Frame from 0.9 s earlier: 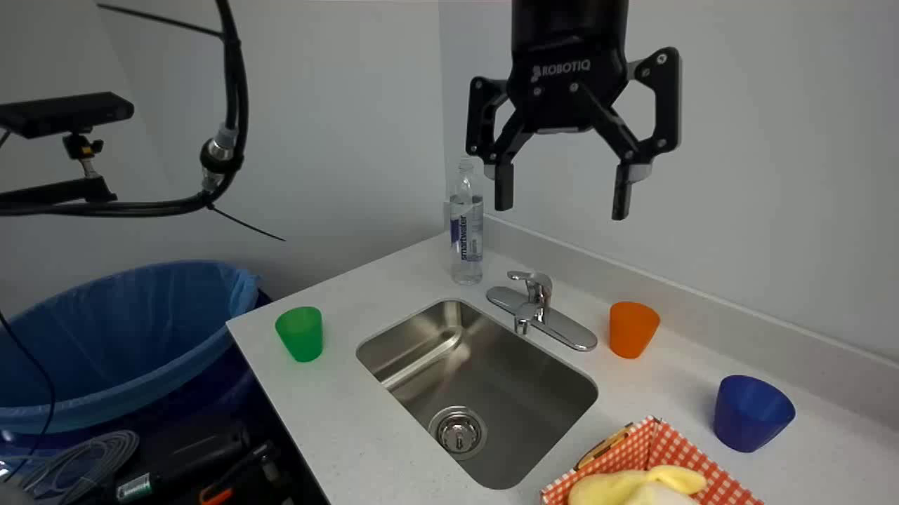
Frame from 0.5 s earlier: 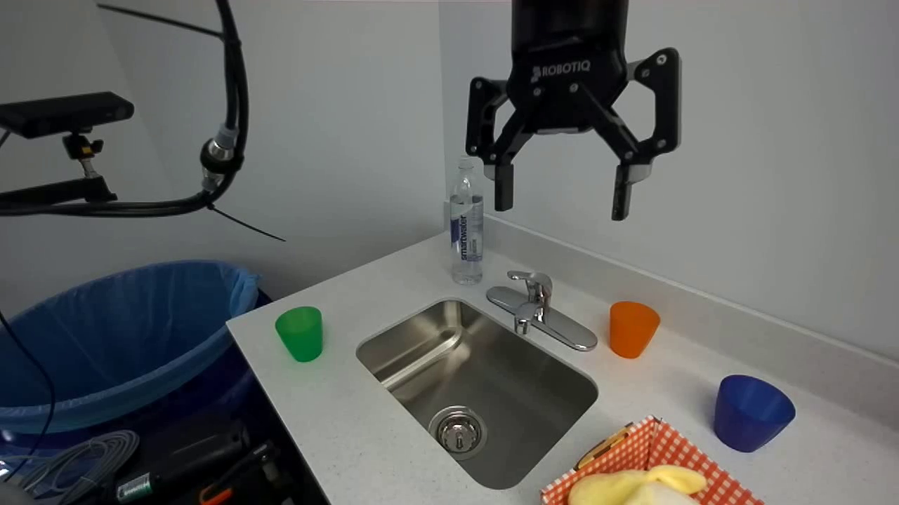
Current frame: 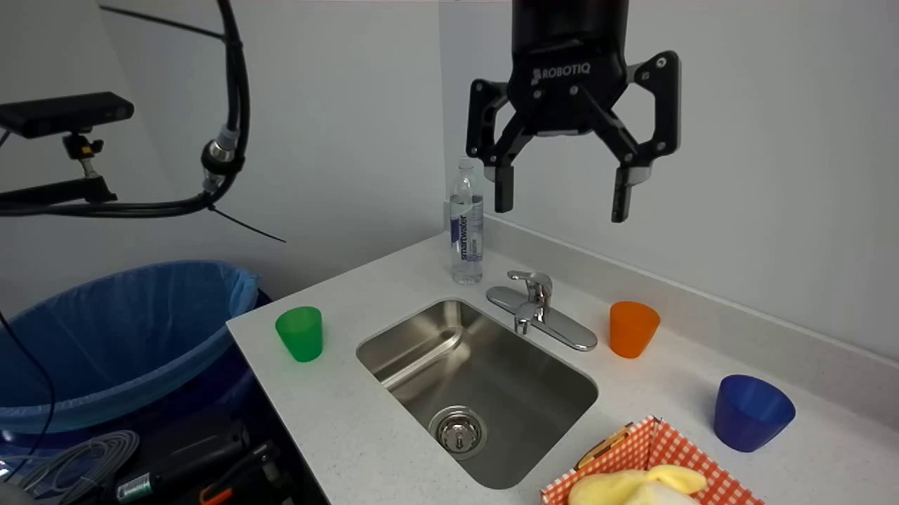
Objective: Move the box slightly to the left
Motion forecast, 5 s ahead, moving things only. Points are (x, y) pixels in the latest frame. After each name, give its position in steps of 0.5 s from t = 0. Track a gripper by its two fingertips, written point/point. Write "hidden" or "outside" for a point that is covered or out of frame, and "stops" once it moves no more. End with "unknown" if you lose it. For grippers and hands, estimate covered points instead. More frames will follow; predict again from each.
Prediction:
black robot gripper: (504, 212)/(620, 222) (519, 221)/(633, 235) (560, 263)/(670, 293) (602, 307)/(710, 354) (634, 340)/(738, 399) (635, 344)/(734, 401) (636, 348)/(730, 404) (628, 362)/(714, 415) (605, 397)/(671, 446) (591, 419)/(636, 455) (600, 413)/(613, 424)

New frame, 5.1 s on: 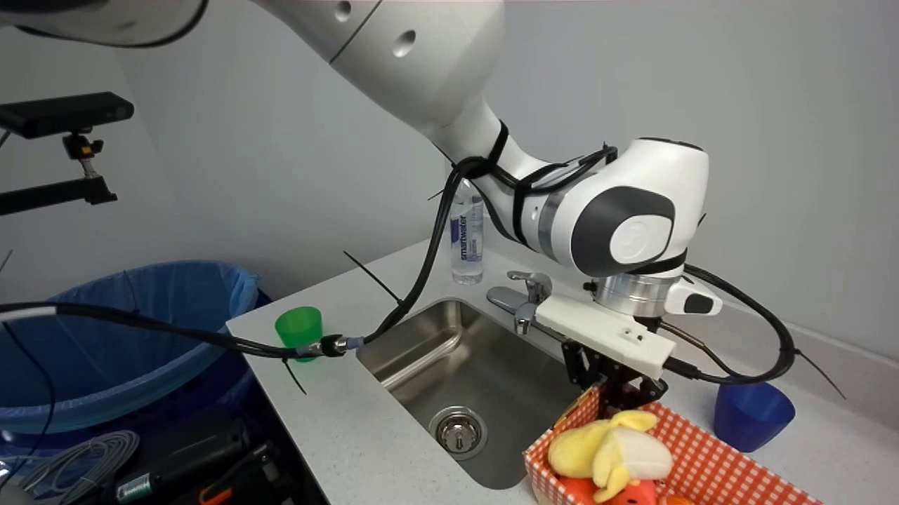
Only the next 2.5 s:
box with red checkered lining: (677, 490) (654, 457) (643, 446) stops
black robot gripper: (601, 412)/(610, 419) (575, 381)/(582, 387) (565, 372)/(573, 379) (559, 357)/(589, 370) (554, 343)/(605, 361) (549, 331)/(618, 353)

